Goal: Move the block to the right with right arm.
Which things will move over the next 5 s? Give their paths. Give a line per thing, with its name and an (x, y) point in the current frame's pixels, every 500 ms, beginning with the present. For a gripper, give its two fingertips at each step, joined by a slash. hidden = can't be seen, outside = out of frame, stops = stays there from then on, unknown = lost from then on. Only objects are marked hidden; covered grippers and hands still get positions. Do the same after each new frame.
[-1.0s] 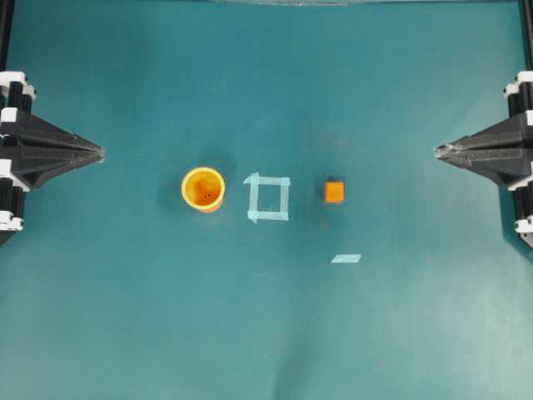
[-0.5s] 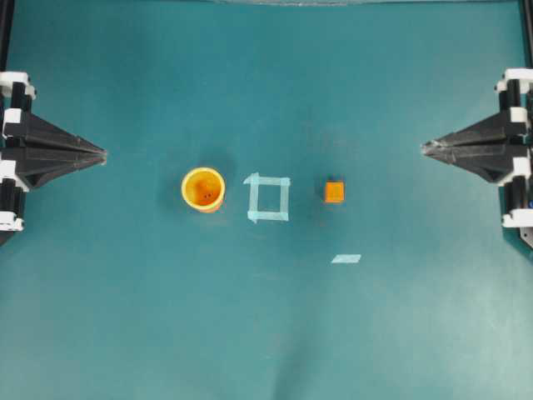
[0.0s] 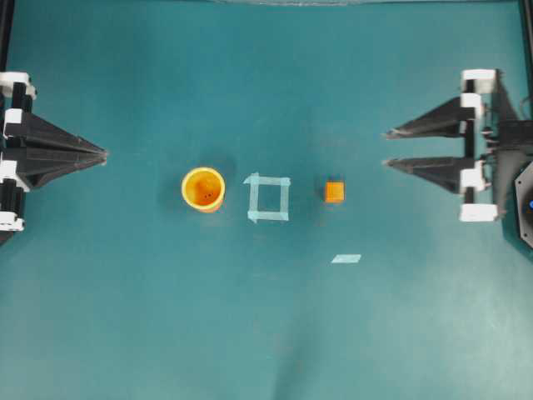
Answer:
orange block: (334, 192) (334, 192) (334, 192) (334, 192) (335, 192) (334, 188) (342, 178) (390, 172) (458, 172) (507, 176) (527, 177)
robot's right gripper: (391, 176)/(391, 121) (333, 184)/(335, 135) (322, 200)/(325, 157) (330, 208)/(332, 165) (331, 214)/(332, 172) (332, 211)/(333, 176) (336, 197)/(337, 158) (378, 192)/(379, 150) (462, 194)/(460, 149) (504, 198)/(503, 154) outside/(531, 155)

